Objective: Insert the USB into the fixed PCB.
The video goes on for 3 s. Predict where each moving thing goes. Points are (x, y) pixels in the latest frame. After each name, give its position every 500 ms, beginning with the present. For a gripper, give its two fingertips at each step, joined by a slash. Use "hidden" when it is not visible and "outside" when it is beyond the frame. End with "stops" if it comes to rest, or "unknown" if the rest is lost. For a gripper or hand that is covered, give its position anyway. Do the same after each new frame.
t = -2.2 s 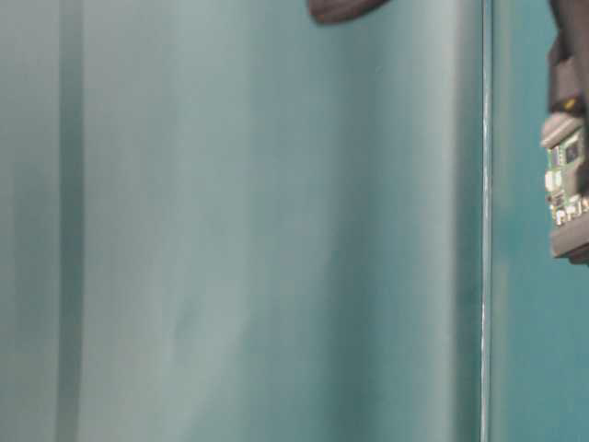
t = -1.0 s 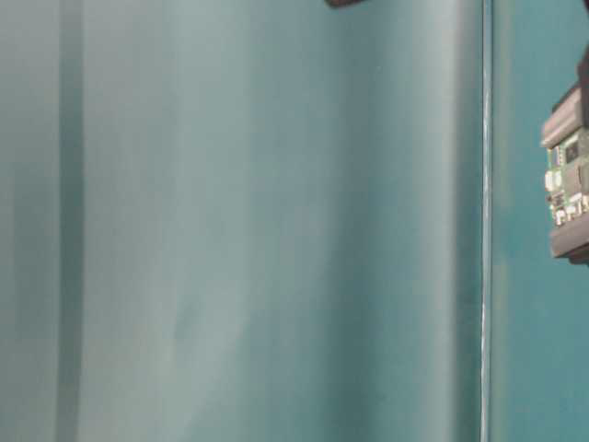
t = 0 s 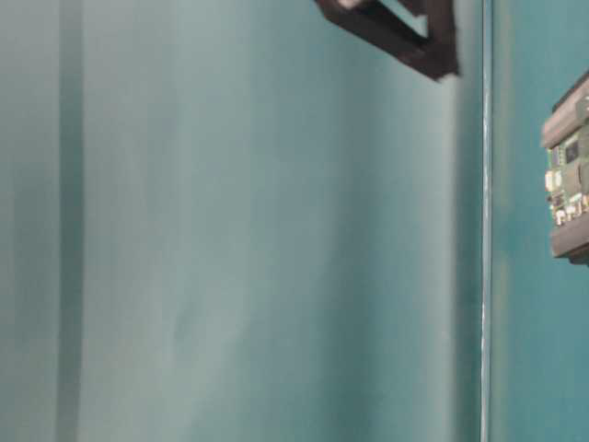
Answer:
right gripper: (440, 79)/(455, 74) (419, 41)/(434, 34) outside outside outside outside outside

